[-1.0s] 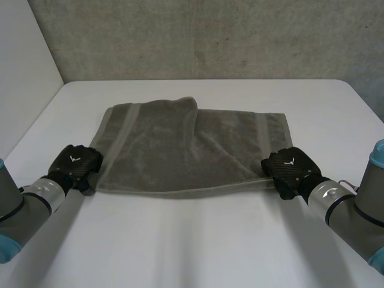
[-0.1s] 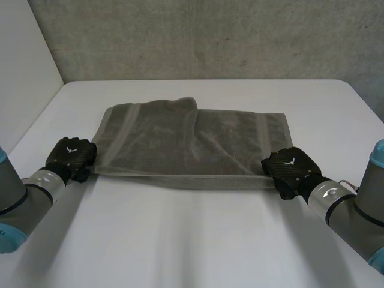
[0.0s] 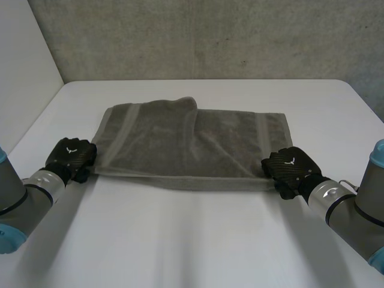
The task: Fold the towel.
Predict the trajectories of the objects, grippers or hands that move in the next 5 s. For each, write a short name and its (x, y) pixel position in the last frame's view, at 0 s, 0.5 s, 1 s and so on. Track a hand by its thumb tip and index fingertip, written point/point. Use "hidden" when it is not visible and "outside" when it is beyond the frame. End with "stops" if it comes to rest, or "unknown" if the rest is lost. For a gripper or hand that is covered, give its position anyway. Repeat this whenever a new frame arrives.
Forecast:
gray towel: (191, 146) (197, 151) (197, 152) (193, 132) (217, 161) (210, 163) (206, 165) (205, 165) (213, 167) (232, 172) (191, 177)
left black-gloved robot hand: (86, 175)/(92, 163) (83, 176)/(90, 163) (83, 177)/(89, 165) (73, 145)/(78, 133) (89, 145)/(95, 133) (106, 141)/(113, 127) (106, 138)/(114, 106) (103, 172)/(114, 134) (104, 189)/(115, 150) (104, 186)/(116, 148) (114, 186)/(126, 149)
right black-gloved robot hand: (279, 188)/(267, 174) (299, 193)/(277, 153) (297, 202)/(277, 178) (326, 119)/(316, 107) (347, 132)/(336, 125) (320, 141)/(309, 127) (317, 131)/(310, 94) (319, 176)/(309, 144) (324, 175)/(314, 159) (312, 141)/(298, 121) (226, 179)/(209, 157)

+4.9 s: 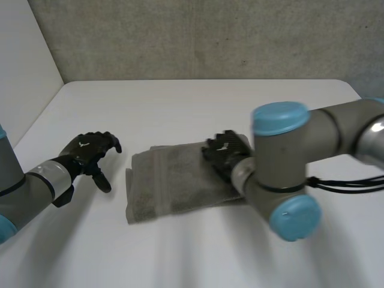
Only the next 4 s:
gray towel: (190, 178) (194, 175) (197, 173) (199, 172) (200, 172) (204, 174) (210, 181) (200, 184) (199, 186)
left black-gloved robot hand: (107, 190)/(119, 151) (139, 170)/(150, 141) (171, 150)/(181, 130) (173, 160)/(185, 138) (156, 191)/(172, 158) (145, 193)/(160, 152) (143, 154)/(150, 107) (148, 154)/(151, 109) (173, 197)/(175, 156)
right black-gloved robot hand: (223, 177)/(206, 156) (239, 188)/(221, 160) (254, 199)/(237, 165) (261, 202)/(245, 168) (263, 200)/(249, 171) (253, 194)/(239, 169) (227, 182)/(210, 159) (207, 198)/(185, 169) (222, 207)/(202, 162)

